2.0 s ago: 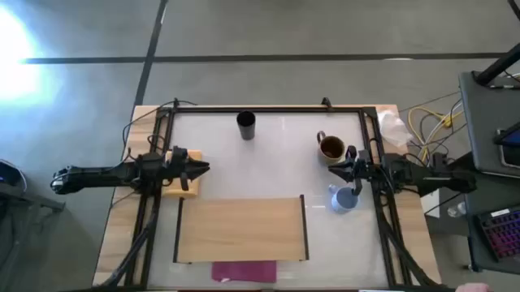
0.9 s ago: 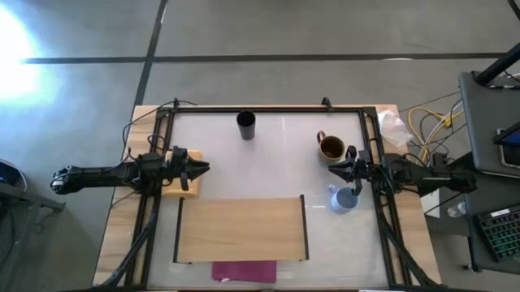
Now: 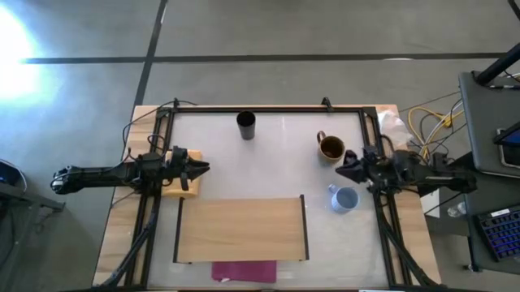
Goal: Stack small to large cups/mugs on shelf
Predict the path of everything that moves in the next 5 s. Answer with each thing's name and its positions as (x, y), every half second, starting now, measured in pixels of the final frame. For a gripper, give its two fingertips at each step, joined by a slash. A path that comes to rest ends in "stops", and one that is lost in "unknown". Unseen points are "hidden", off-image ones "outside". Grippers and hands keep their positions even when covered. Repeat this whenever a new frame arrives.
robot's right gripper: (337, 170)/(336, 169) (357, 151)/(356, 150) (354, 116)/(354, 114) (357, 125)/(364, 122) (358, 129)/(367, 127) (344, 139)/(352, 136) (337, 146)/(345, 143) (340, 147)/(348, 144) (336, 152)/(345, 152) (334, 156)/(341, 157) (341, 152)/(342, 152)

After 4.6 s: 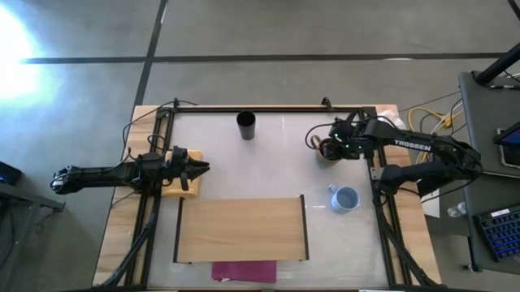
olive green mug: (327, 151) (327, 153) (327, 155) (326, 158) (326, 156) (327, 155) (327, 155) (322, 153) (317, 151) (312, 148) (291, 162)
robot's right gripper: (336, 157)/(341, 157) (341, 152)/(342, 152) (337, 148)/(337, 147) (331, 151)/(332, 149) (326, 141)/(331, 135) (340, 152)/(349, 151) (335, 158)/(344, 158) (334, 155)/(338, 155) (331, 147)/(331, 147) (316, 139)/(317, 138) (295, 138)/(296, 137)

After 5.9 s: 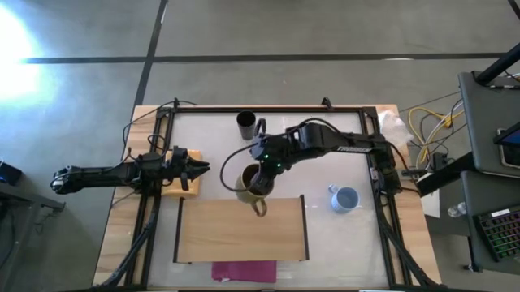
olive green mug: (253, 187) (253, 187) (253, 195) (253, 209) (253, 226) (241, 225) (240, 230) (241, 231) (243, 231) (244, 230) (240, 228)
robot's left gripper: (209, 165)/(210, 168) (199, 146)/(198, 148) (210, 156)/(209, 159) (214, 178)/(215, 180) (217, 216)/(217, 216) (214, 229)/(214, 229) (220, 235)/(220, 235) (222, 237)/(222, 237) (224, 234)/(224, 234) stops
robot's right gripper: (258, 173)/(259, 171) (259, 172)/(260, 171) (259, 182)/(260, 181) (259, 198)/(259, 197) (255, 211)/(256, 209) (248, 207)/(249, 205) (247, 214)/(248, 213) (247, 215)/(248, 213) (245, 215)/(247, 211) stops

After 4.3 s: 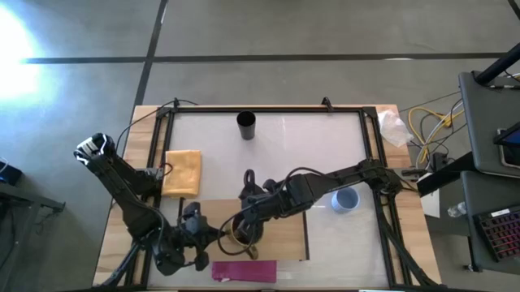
robot's right gripper: (244, 214)/(247, 210) (244, 213)/(246, 210) (240, 213)/(242, 210) (240, 215)/(242, 211) (239, 214)/(242, 210) (237, 215)/(240, 211) (237, 215)/(240, 210) (237, 215)/(240, 209) (247, 196)/(250, 191) (256, 197)/(256, 197) (256, 208)/(256, 208)

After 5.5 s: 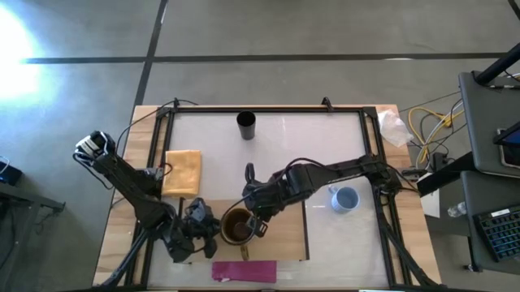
robot's left gripper: (229, 225)/(229, 225) (230, 222)/(230, 222) (230, 222)/(230, 222) (223, 215)/(223, 216) (204, 184)/(206, 188) (188, 161)/(190, 166) (173, 142)/(175, 146) (190, 157)/(190, 161) stops
robot's right gripper: (255, 214)/(255, 214) (256, 220)/(256, 220) (258, 220)/(258, 220) (257, 191)/(259, 188) (259, 143)/(265, 137) (258, 121)/(266, 118) (258, 121)/(265, 119) (253, 142)/(257, 139) (268, 116)/(274, 114) (259, 111)/(264, 112) (240, 61)/(236, 63)

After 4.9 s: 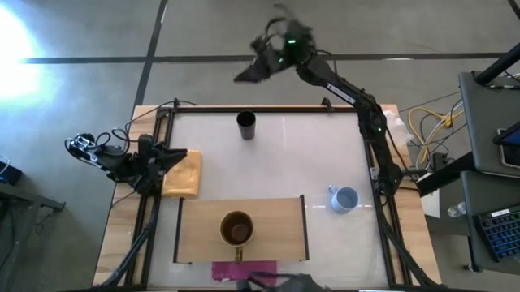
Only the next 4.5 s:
dark gray cup: (246, 125) (246, 125) (246, 125) (246, 125) (246, 125) (246, 125) (245, 127) (247, 131) (258, 137) (268, 143)
robot's right gripper: (238, 76)/(235, 78) (252, 62)/(255, 62) (259, 89)/(265, 88) (259, 110)/(265, 107) (253, 119)/(259, 116) (250, 121)/(257, 119) (250, 123)/(255, 121) (253, 122)/(255, 122) (256, 125)/(256, 125) (276, 125)/(276, 125)

